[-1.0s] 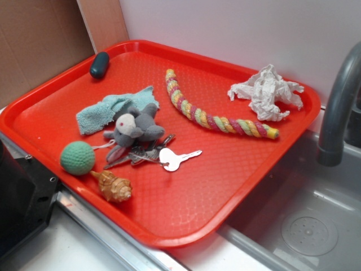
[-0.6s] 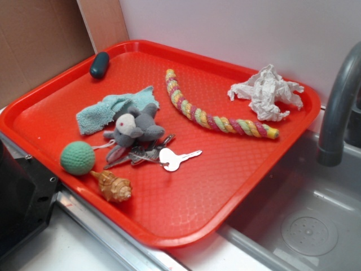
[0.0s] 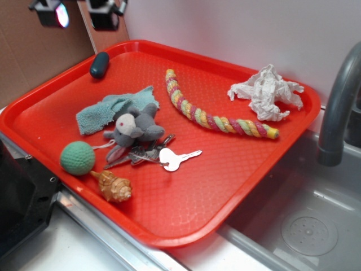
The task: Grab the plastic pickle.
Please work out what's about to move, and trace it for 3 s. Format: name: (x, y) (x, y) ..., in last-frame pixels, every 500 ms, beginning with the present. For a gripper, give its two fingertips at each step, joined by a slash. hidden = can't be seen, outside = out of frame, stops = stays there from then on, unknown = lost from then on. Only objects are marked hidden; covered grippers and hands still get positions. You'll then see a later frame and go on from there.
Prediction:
dark green plastic pickle: (99, 65) (99, 65) (99, 65) (99, 65) (103, 62) (65, 32) (23, 1)
robot's right gripper: (63, 18)/(105, 21) (71, 28)/(112, 28) (69, 46)/(108, 43) (80, 71)/(114, 64) (93, 71)/(117, 66) (60, 36)/(85, 30) outside

